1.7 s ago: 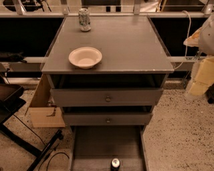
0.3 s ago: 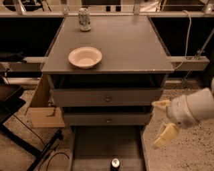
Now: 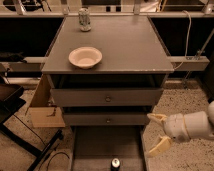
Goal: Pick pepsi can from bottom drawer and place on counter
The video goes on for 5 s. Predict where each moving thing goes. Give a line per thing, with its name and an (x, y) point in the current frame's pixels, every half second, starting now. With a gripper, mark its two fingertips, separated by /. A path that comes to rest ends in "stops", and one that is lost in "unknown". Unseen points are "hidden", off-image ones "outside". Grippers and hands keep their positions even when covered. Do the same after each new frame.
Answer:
robot gripper: (148, 115)/(147, 156) (145, 120)/(142, 158) (141, 121)/(138, 156) (137, 119)/(134, 151) (135, 120)/(131, 151) (133, 123)/(130, 155) (129, 129)/(128, 161) (125, 136)/(127, 168) (122, 142)/(124, 170) (119, 147)/(121, 170) (116, 152)/(118, 170)

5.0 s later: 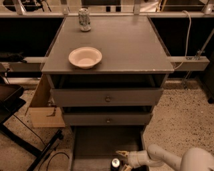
blue pepsi can: (115, 166) (115, 166) (114, 166) (115, 165) (120, 161) (125, 157) (128, 149) (133, 135) (143, 112) (153, 83) (161, 48)
robot gripper: (116, 152)/(118, 170) (115, 155)/(116, 170) (113, 157)/(114, 170) (113, 157)/(113, 170) (118, 152)/(118, 167) (122, 147)/(122, 165) (126, 139)/(124, 156) (133, 125)/(128, 141) (144, 101)/(136, 117) (154, 74)/(145, 85) (164, 42)/(153, 49)

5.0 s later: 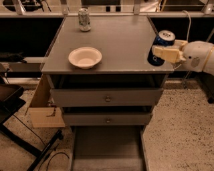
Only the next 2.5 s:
blue pepsi can: (161, 48) (166, 38) (162, 35) (155, 36) (152, 38) (149, 39)
robot gripper: (164, 42)/(153, 49) (168, 33)/(158, 37) (163, 31)/(154, 34) (156, 32)/(148, 36) (153, 33)/(145, 37) (150, 34)/(142, 38)

